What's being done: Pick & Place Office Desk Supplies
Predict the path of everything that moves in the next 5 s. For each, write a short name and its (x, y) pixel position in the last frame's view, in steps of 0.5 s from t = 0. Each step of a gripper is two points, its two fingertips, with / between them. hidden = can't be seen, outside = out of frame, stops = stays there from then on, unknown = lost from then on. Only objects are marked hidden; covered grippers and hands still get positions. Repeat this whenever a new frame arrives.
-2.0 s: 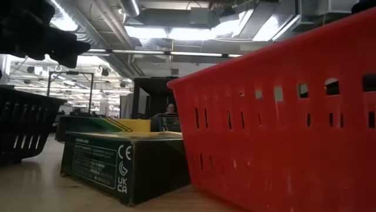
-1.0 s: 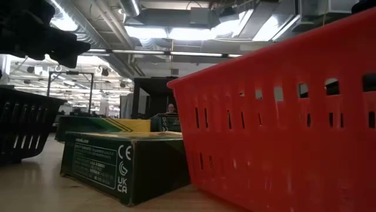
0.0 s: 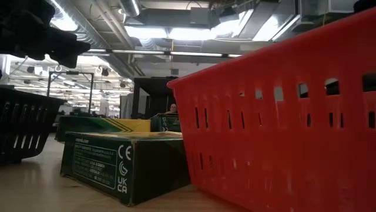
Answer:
robot's left gripper: (88, 51)/(76, 43) (91, 51)/(80, 45) (96, 51)/(90, 45) (95, 53)/(89, 44) (95, 53)/(88, 43) (99, 61)/(99, 55) (98, 64)/(99, 61) (116, 67)/(115, 62) (140, 62)/(139, 59) (147, 59)/(145, 57) (164, 83)/(160, 83)
robot's right gripper: (327, 27)/(307, 37) (326, 13)/(307, 25) (300, 34)/(292, 42) (295, 41)/(290, 48) (294, 39)/(290, 45) (284, 62)/(285, 69) (277, 61)/(280, 69) (250, 53)/(253, 60) (228, 50)/(230, 56) (226, 49)/(226, 56) (216, 77)/(217, 84)

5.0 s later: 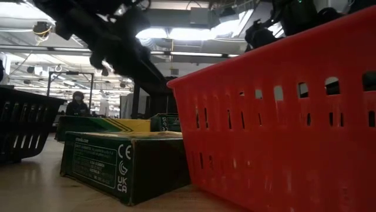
robot's left gripper: (164, 83)/(160, 83) (179, 92)/(173, 92) (194, 104)/(193, 104) (167, 130)/(167, 130) (143, 123)/(142, 123) (163, 118)/(162, 119) (163, 86)/(160, 87) (139, 76)/(135, 75) (135, 77)/(129, 75) stops
robot's right gripper: (216, 77)/(217, 84) (229, 105)/(232, 110) (229, 105)/(232, 110) (229, 105)/(232, 109) (229, 105)/(231, 109) (223, 90)/(224, 98) (218, 83)/(223, 93) (213, 109)/(223, 120) (231, 123)/(243, 129) (230, 138)/(239, 141) (227, 117)/(227, 118)

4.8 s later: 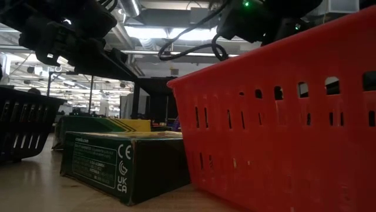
robot's left gripper: (135, 76)/(129, 75) (135, 76)/(129, 75) (137, 71)/(131, 69) (138, 69)/(132, 66) (138, 69)/(132, 66) (144, 67)/(139, 65) (138, 83)/(133, 83) (135, 87)/(130, 87) stops
robot's right gripper: (232, 136)/(233, 136) (218, 62)/(218, 62) outside (270, 10)/(270, 10) outside/(270, 35) outside/(197, 32) (183, 93)/(187, 101) (186, 134)/(190, 138) (188, 114)/(191, 120) (194, 120)/(197, 125) (194, 127)/(197, 130)

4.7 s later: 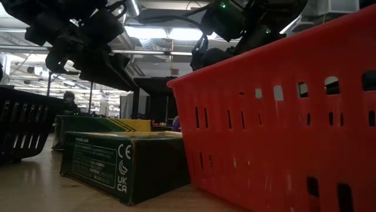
robot's right gripper: (193, 121)/(197, 126) (194, 129)/(197, 131) (194, 122)/(195, 123) (196, 62)/(196, 62) outside (276, 6)/(275, 6) (291, 5)/(278, 43) outside/(276, 45) (190, 29)/(186, 61) (191, 84)/(192, 101) (191, 99)/(193, 111)

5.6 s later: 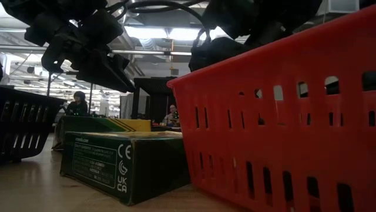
robot's right gripper: (193, 128)/(196, 135) (191, 131)/(193, 134) (180, 119)/(180, 119) (162, 37)/(162, 37) outside (276, 43)/(275, 45) (291, 55)/(273, 88) (290, 21)/(259, 76) outside/(205, 30) (194, 81)/(193, 90) (205, 138)/(203, 137)

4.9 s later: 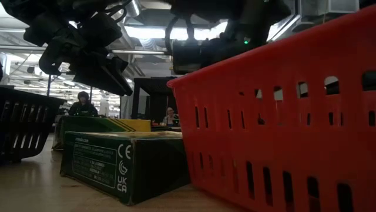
robot's left gripper: (130, 92)/(124, 91) (130, 92)/(124, 91) (129, 93)/(124, 92) (129, 93)/(124, 92) (130, 92)/(124, 91) (130, 91)/(124, 91) (130, 91)/(124, 91) (130, 91)/(124, 90) (135, 87)/(129, 86) (131, 90)/(126, 90) (130, 92)/(125, 91)
robot's right gripper: (207, 138)/(205, 138) (201, 137)/(199, 136) (200, 132)/(200, 132) (206, 66)/(206, 66) (254, 2)/(254, 2) (317, 28)/(317, 28) (345, 26)/(325, 54) (341, 20)/(304, 62) (189, 48)/(194, 53) (176, 99)/(179, 98) (174, 132)/(178, 130)

